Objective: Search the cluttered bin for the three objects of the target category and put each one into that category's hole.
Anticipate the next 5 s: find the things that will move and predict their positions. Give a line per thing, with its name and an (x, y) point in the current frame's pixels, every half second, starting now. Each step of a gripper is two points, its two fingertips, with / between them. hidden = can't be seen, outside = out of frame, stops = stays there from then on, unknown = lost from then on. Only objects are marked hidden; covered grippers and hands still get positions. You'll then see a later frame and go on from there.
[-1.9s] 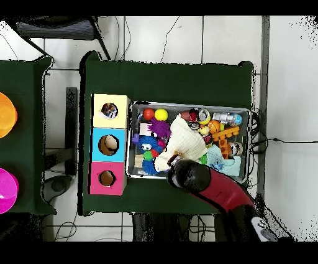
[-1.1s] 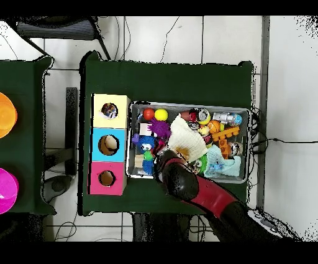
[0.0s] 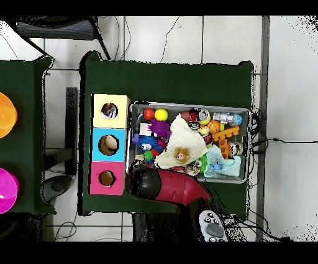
gripper: (141, 164)/(150, 168) (160, 155)/(169, 160) (172, 147)/(181, 152) (181, 148)/(190, 154) (194, 155)/(202, 161) (200, 161)/(208, 167) (198, 165)/(205, 171) (194, 166)/(201, 172) (192, 165)/(200, 171) (190, 165)/(198, 171) (189, 166)/(196, 172)

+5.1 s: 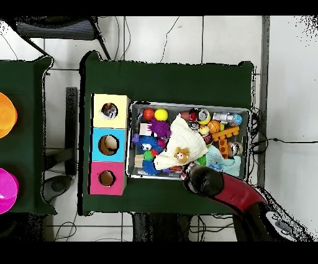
small multicolored patterned toy: (190, 169) (190, 169) (187, 169) (183, 169) (180, 169) (179, 169) (178, 169) (176, 169) (179, 166) (183, 160) (181, 145)
gripper: (188, 167)/(195, 172) (189, 168)/(192, 170) (186, 167)/(189, 169) (179, 167)/(186, 172) (176, 168)/(183, 173) (174, 168)/(181, 173) (176, 169)/(180, 171) (173, 169)/(178, 171) (177, 169)/(182, 171) (179, 163)/(184, 166) (175, 140)/(179, 143)

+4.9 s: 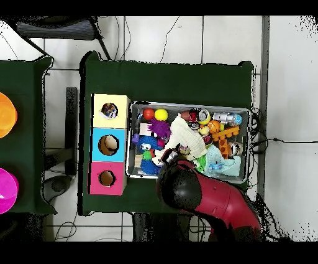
small multicolored patterned toy: (184, 149) (169, 127) (138, 121) (115, 114) (108, 109) (111, 106) (114, 104) stops
gripper: (177, 151)/(182, 154) (165, 128)/(170, 131) (137, 125)/(142, 128) (108, 115)/(113, 118) (100, 110)/(105, 113) (105, 106)/(110, 109) (106, 103)/(115, 107) (111, 107)/(120, 112) (114, 105)/(124, 110) (114, 105)/(124, 110) (110, 111)/(120, 116)

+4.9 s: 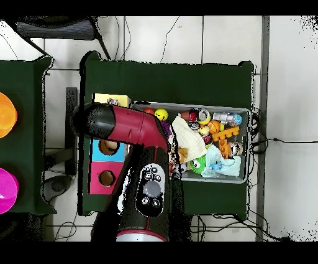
gripper: (110, 111)/(120, 116) (106, 110)/(116, 115) (110, 108)/(113, 109) (113, 103)/(116, 105) (121, 106)/(124, 108) (118, 112)/(121, 114) (113, 112)/(116, 113) (110, 105)/(113, 106) (111, 108)/(114, 109) (108, 112)/(111, 114) (109, 113)/(112, 115)

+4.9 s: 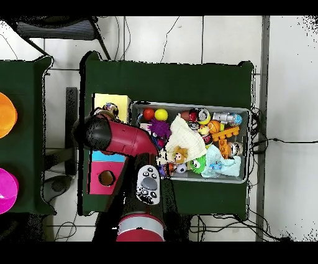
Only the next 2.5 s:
gripper: (108, 113)/(111, 115) (110, 114)/(112, 115) (105, 120)/(108, 121) (103, 128)/(106, 130) (106, 127)/(109, 129) (114, 120)/(117, 121)

